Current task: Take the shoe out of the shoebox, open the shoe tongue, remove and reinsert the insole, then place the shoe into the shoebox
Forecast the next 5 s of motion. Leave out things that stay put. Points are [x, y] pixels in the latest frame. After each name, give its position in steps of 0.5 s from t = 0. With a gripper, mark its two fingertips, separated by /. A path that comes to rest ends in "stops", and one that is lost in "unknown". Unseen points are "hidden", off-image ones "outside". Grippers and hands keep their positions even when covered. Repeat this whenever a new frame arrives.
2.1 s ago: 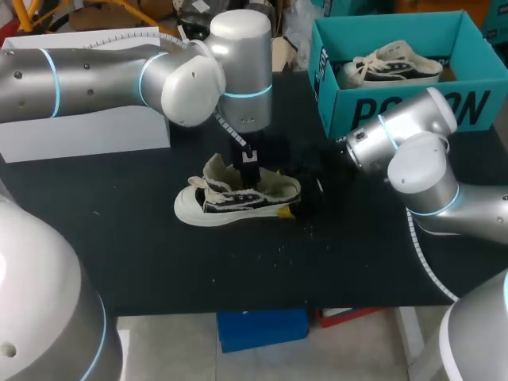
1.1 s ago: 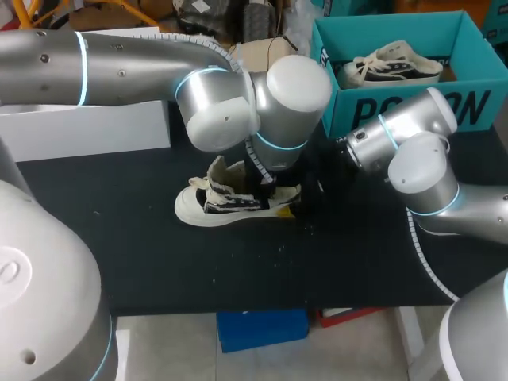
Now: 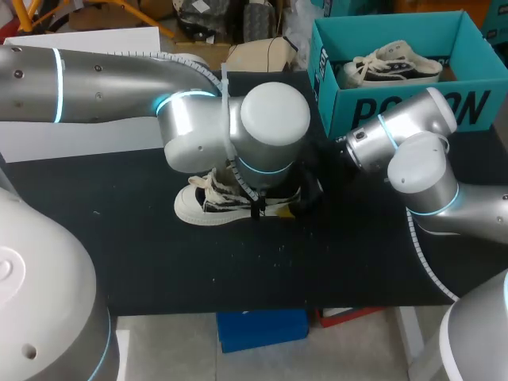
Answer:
robot's left gripper: [251, 201]/[251, 203] [258, 199]/[258, 199] [261, 192]/[261, 192] [250, 185]/[250, 185] [255, 191]/[255, 191] [252, 202]/[252, 202] [253, 210]/[253, 210] [254, 208]/[255, 211] [249, 201]/[251, 212] [247, 202]/[249, 214] [246, 195]/[249, 208]

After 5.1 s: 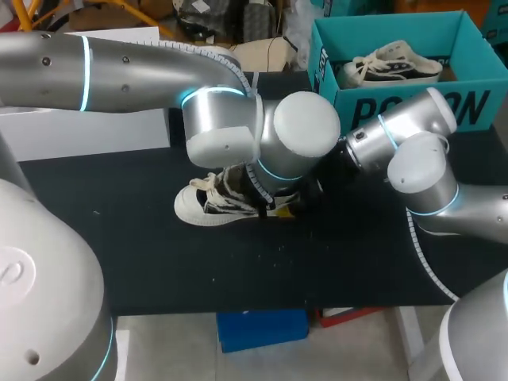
blue insole: hidden hidden hidden [241, 198] [244, 195] [246, 192] [248, 192] [250, 192] [252, 193] stops
robot's left gripper: [245, 192]/[248, 206] [244, 191]/[246, 205] [249, 201]/[249, 204] [250, 196]/[250, 196] [252, 183]/[252, 183] [255, 185]/[255, 185] [255, 190]/[255, 190] [264, 185]/[264, 199] [270, 177]/[271, 203] [282, 177]/[282, 198] [284, 185]/[284, 188]

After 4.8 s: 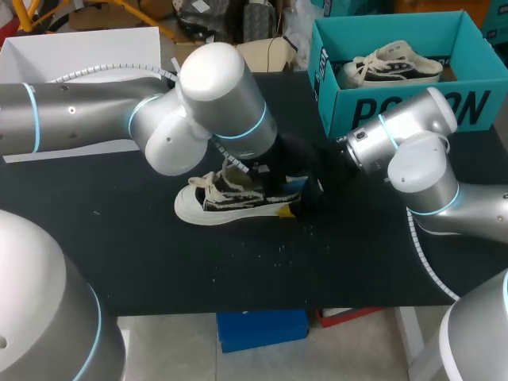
blue insole: [253, 193] [258, 191] [275, 169] [293, 145] [297, 137] [300, 130] [307, 121] [316, 111] [325, 102] [334, 95] [338, 94]
robot's left gripper: [284, 182]/[284, 193] [286, 188]/[286, 191] [304, 170]/[304, 174] [327, 127]/[327, 130] [318, 122]/[317, 125] [314, 107]/[314, 109] [315, 89]/[316, 91] [312, 76]/[312, 78] [320, 60]/[320, 61] [339, 51]/[339, 53] [341, 50]/[340, 52]

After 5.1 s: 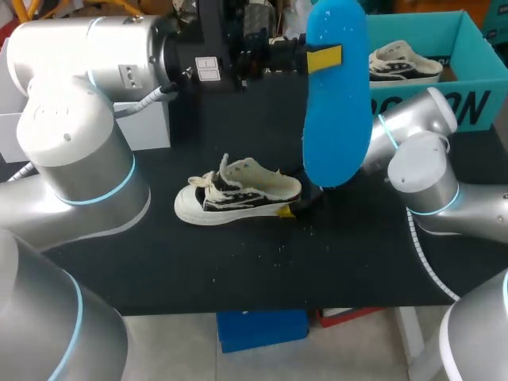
robot's right gripper: [275, 214]/[269, 189] [284, 212]/[273, 185] [283, 206]/[275, 179] [285, 207]/[279, 180] [282, 208]/[277, 179] [279, 210]/[273, 181] [274, 207]/[266, 178] [275, 207]/[268, 177] [276, 211]/[270, 181] [278, 217]/[273, 188] [289, 209]/[282, 181]

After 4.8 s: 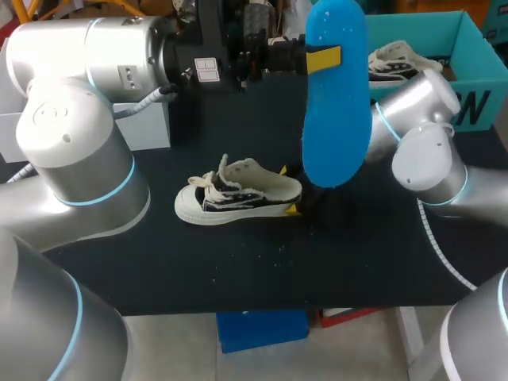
black and white canvas sneaker: [237, 197] [237, 197] [237, 197] [237, 197] [237, 197] [237, 196] [238, 195] [244, 181] [252, 165] [259, 165] [262, 165]
robot's right gripper: [283, 214]/[277, 186] [290, 191]/[282, 164] [278, 185]/[270, 155] [260, 180]/[251, 151] [244, 190]/[236, 162] [241, 187]/[236, 178] [239, 182]/[238, 182] [239, 164]/[239, 163] [261, 144]/[261, 144] [267, 157]/[267, 156] [277, 158]/[278, 158]

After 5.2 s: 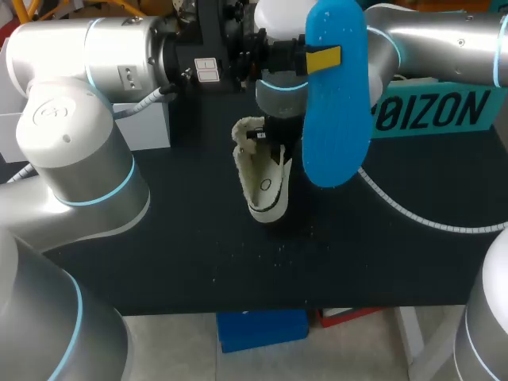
black and white canvas sneaker: [263, 165] [263, 179] stops
blue insole: [337, 94] [337, 94] [337, 94] [337, 94] [337, 94] [337, 94] [337, 94] [337, 94] [331, 117] [320, 143] [318, 158]
robot's left gripper: [339, 51]/[339, 54] [339, 51]/[339, 54] [339, 51]/[339, 54] [339, 51]/[339, 54] [339, 51]/[339, 54] [339, 51]/[339, 54] [339, 51]/[339, 54] [340, 51]/[339, 54] [338, 92]/[338, 96] [323, 117]/[322, 121] [321, 141]/[320, 146]
robot's right gripper: [279, 161]/[280, 161] [272, 175]/[278, 175] [251, 157]/[285, 161] [254, 147]/[289, 152] [263, 135]/[293, 151] [274, 126]/[294, 150] [284, 115]/[293, 144] [292, 105]/[295, 135] stops

